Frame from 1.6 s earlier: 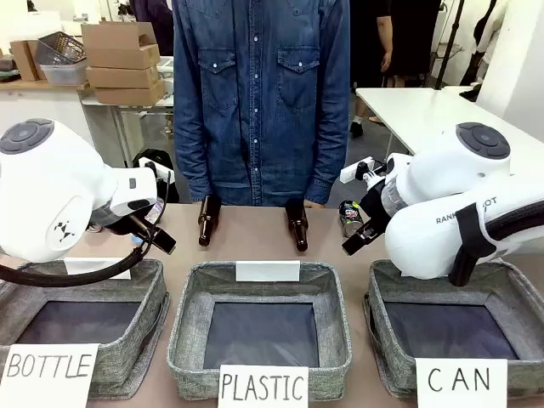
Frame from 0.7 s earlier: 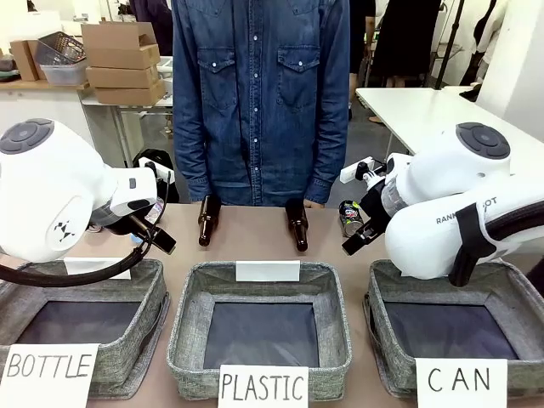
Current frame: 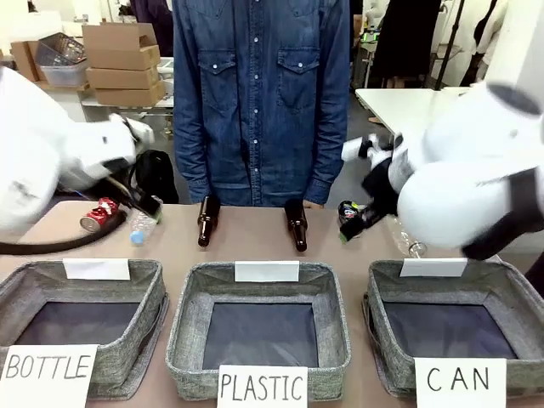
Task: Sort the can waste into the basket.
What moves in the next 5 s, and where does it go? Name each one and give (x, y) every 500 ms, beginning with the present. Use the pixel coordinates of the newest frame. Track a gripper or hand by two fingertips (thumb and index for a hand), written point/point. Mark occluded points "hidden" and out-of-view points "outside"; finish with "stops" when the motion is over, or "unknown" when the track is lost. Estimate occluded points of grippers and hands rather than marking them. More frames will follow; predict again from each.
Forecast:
brown glass bottle: (208, 219) (208, 219) (208, 219) (208, 219) (208, 219) (212, 217) (229, 185) (242, 74) (207, 76) (80, 297) (67, 316)
hand on the left: (212, 217)/(204, 229) (212, 217)/(204, 229) (212, 217)/(204, 229) (213, 214)/(204, 227) (215, 202)/(205, 214) (223, 194)/(212, 205) (237, 174)/(222, 189) (229, 76)/(257, 73) (197, 74)/(235, 81) (99, 266)/(79, 300) (91, 292)/(81, 319)
robot's left gripper: (158, 219)/(126, 203) (127, 155)/(88, 138) (142, 173)/(113, 166) (66, 158)/(66, 191) (3, 116)/(8, 161) (8, 120)/(12, 166) stops
robot's right gripper: (372, 220)/(343, 237) (422, 164)/(386, 185) (412, 171)/(380, 175) (460, 144)/(463, 100) (530, 125)/outside (518, 131)/(532, 76) (512, 143)/(500, 102) (480, 159)/(449, 136) outside (423, 188)/(395, 164) (368, 215)/(338, 198)

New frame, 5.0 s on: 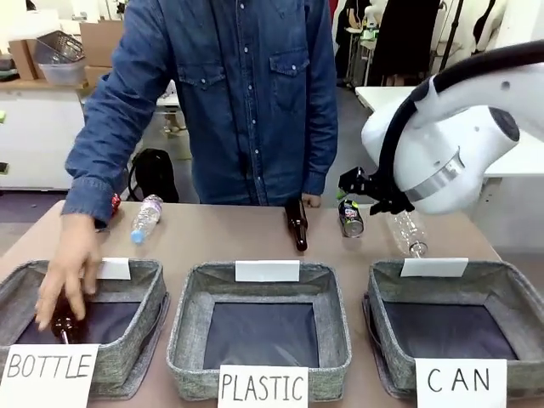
brown glass bottle: (298, 224) (298, 224) (298, 224) (298, 224) (298, 224) (298, 224) (281, 170) (264, 116) (270, 76) (267, 77) (260, 71)
black soda can: (351, 218) (351, 218) (351, 218) (351, 218) (351, 218) (351, 218) (352, 220) (353, 222) (422, 175) (506, 195) (511, 197)
hand on the left: (91, 292)/(81, 319) (126, 266)/(117, 288) (161, 239)/(153, 257) (196, 212)/(189, 226) (207, 211)/(199, 225) (218, 210)/(209, 224) (217, 212)/(208, 225) (216, 213)/(207, 226) (216, 213)/(207, 226) (235, 118)/(247, 145) (244, 56)/(275, 98)
hand on the right: (302, 206)/(309, 217) (298, 207)/(305, 218) (295, 207)/(302, 220) (292, 208)/(298, 221) (280, 190)/(285, 203) (269, 171)/(271, 185) (266, 135)/(260, 157) (263, 99)/(248, 128) (282, 65)/(248, 72) (277, 67)/(243, 82) (291, 89)/(263, 130)
robot's right gripper: (368, 215)/(338, 198) (377, 214)/(346, 200) (379, 211)/(347, 205) (360, 222)/(329, 216) (358, 231)/(328, 226) (356, 230)/(328, 225) (352, 228)/(336, 225) (354, 231)/(340, 227) (412, 191)/(402, 178) (489, 207)/(486, 189) (489, 210)/(487, 192)

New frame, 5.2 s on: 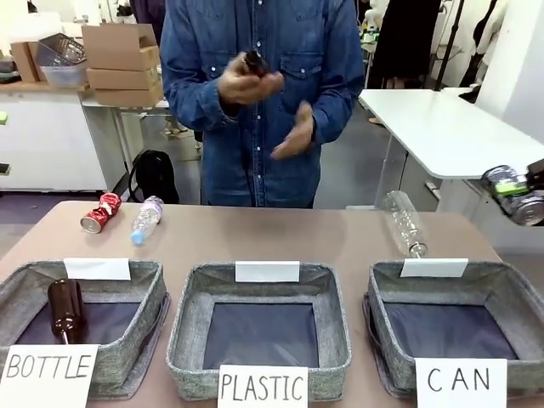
brown glass bottle: (256, 67) (205, 158) (154, 248) (111, 320) (105, 319) stops
black soda can: (513, 196) (516, 216) (518, 237) (486, 279) (426, 328) (434, 327) stops
small plastic bottle with blue cap: (147, 218) (147, 218) (147, 218) (147, 218) (147, 218) (147, 218) (147, 218) (147, 218) (147, 218) (147, 218) (163, 200)
hand on the left: (242, 56)/(281, 78) (203, 148)/(219, 172) (165, 240)/(157, 266) (134, 294)/(109, 318) (170, 231)/(153, 246) (199, 210)/(191, 224) (199, 211)/(191, 225) (207, 212)/(199, 226) (221, 172)/(219, 188) (173, 211)/(152, 216) (177, 197)/(148, 210)
hand on the right: (303, 104)/(273, 156) (304, 140)/(288, 175) (306, 176)/(303, 194) (307, 205)/(314, 211) (301, 208)/(308, 218) (294, 207)/(301, 216) (292, 206)/(299, 215) (296, 210)/(303, 222) (303, 214)/(310, 227) stops
robot's right gripper: (499, 210)/(498, 191) outside outside outside/(537, 242) outside/(539, 238) outside/(531, 230) (510, 165)/outside (509, 152)/outside stops

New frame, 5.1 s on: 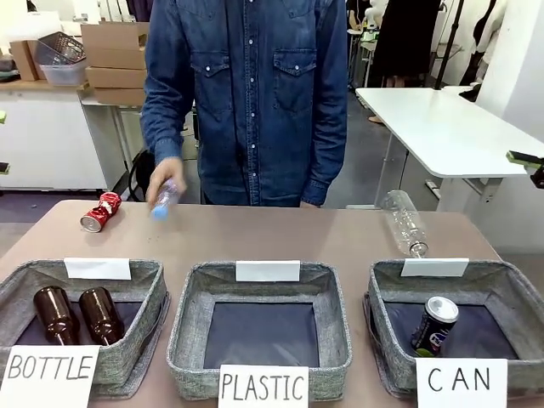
small plastic bottle with blue cap: (167, 196) (201, 112) (227, 63) (241, 268) (240, 327) stops
large clear plastic bottle: (405, 224) (405, 224) (405, 224) (405, 224) (405, 224) (405, 224) (405, 224) (405, 224) (405, 224) (405, 224) (386, 215)
hand on the left: (182, 190)/(151, 207) (198, 105)/(206, 117) (213, 51)/(249, 66) (249, 251)/(259, 277) (253, 292)/(239, 311) (233, 265)/(218, 281) (209, 232)/(198, 247) (195, 213)/(187, 227) (206, 213)/(198, 226) (215, 212)/(206, 226) (215, 212)/(206, 226)
hand on the right: (300, 215)/(307, 228) (301, 215)/(308, 228) (303, 215)/(310, 227) (309, 207)/(316, 215) (311, 205)/(318, 212) (305, 205)/(311, 212) (296, 205)/(303, 213) (292, 205)/(297, 215) (301, 193)/(299, 207) (333, 184)/(339, 196) (368, 209)/(395, 214)
robot's left gripper: (4, 120)/(9, 167) (19, 132)/(14, 173) (47, 136)/(33, 174) (2, 121)/outside (75, 162)/(43, 170) (67, 158)/(34, 165) (94, 190)/(82, 181) (104, 200)/(93, 192) (112, 204)/(90, 200) (116, 212)/(95, 207) (107, 213)/(105, 212)

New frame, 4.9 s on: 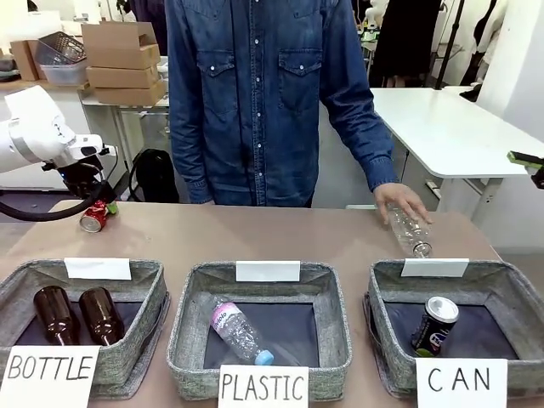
crushed red can: (98, 212) (96, 209) (95, 208) (60, 175) (45, 167) (34, 165) (49, 159) (104, 145) (226, 148) (393, 196) (445, 241)
small plastic bottle with blue cap: (239, 331) (239, 331) (239, 331) (239, 331) (236, 329) (232, 327) (229, 326) stops
large clear plastic bottle: (408, 224) (299, 176) (249, 74) (265, 90) (269, 171) (270, 268) (270, 327) stops
hand on the left: (215, 212)/(207, 226) (213, 212)/(204, 226) (212, 212)/(204, 225) (212, 212)/(204, 226) (212, 212)/(203, 225) (211, 211)/(203, 224) (208, 210)/(200, 224) (202, 211)/(193, 225) outside outside outside
hand on the right: (386, 223)/(417, 220) (299, 153)/(303, 192) (272, 74)/(228, 92) (290, 90)/(243, 119) (283, 155)/(256, 182) (270, 232)/(269, 253) (273, 260)/(285, 275) (298, 213)/(305, 221) (298, 203)/(305, 210) (305, 205)/(312, 213) outside
robot's left gripper: (109, 213)/(102, 211) (107, 211)/(107, 211) (109, 212)/(101, 210) (83, 181)/(74, 181) (41, 172)/(31, 170) (51, 170)/(40, 168) (50, 168)/(39, 166) (115, 151)/(106, 149) (236, 151)/(228, 144) (417, 204)/(405, 192) (486, 258)/(473, 242)
robot's right gripper: (511, 154)/outside (511, 154)/outside (511, 154)/outside (512, 154)/outside (512, 154)/outside (512, 154)/outside (512, 155)/outside (513, 154)/outside outside outside outside

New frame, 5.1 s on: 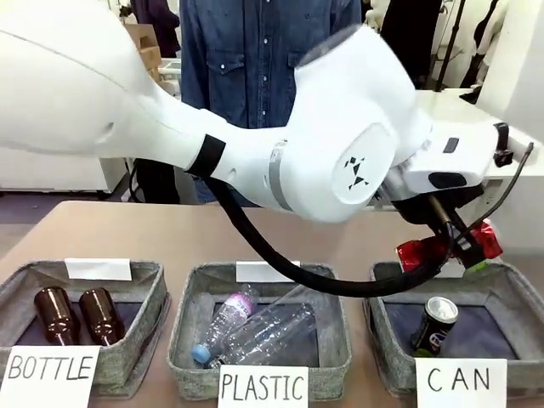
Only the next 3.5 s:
crushed red can: (449, 249) (452, 271) (459, 294) (464, 309) stops
robot's left gripper: (480, 264)/(467, 248) (499, 276)/(467, 236) (496, 267)/(465, 230) (486, 260)/(455, 223) (355, 195)/(331, 173) (209, 162)/(184, 160) (86, 126)/(80, 155) (91, 125)/(101, 157)
robot's right gripper: outside outside outside outside outside outside (449, 152)/(477, 68) (460, 106)/(483, 24)

